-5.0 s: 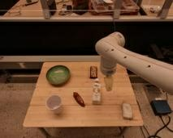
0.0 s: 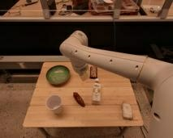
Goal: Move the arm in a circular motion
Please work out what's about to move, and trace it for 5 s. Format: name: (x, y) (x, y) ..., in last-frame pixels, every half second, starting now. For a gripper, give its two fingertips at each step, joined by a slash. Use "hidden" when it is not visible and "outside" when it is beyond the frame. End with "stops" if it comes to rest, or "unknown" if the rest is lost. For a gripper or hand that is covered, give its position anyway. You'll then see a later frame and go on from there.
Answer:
robot's right gripper: (85, 81)/(80, 72) (83, 83)/(78, 75) (88, 79)/(84, 71) (93, 77)/(89, 69) (97, 77)/(92, 69) (101, 78)/(98, 70) (101, 82)/(97, 73) (102, 81)/(97, 72) (101, 83)/(95, 75) (104, 87)/(98, 78) (99, 86)/(92, 78)

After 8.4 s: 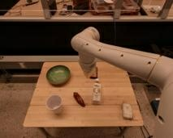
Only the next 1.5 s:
robot's right gripper: (88, 75)/(87, 74) (92, 65)/(91, 64) (105, 63)/(104, 62) (126, 76)/(125, 75)

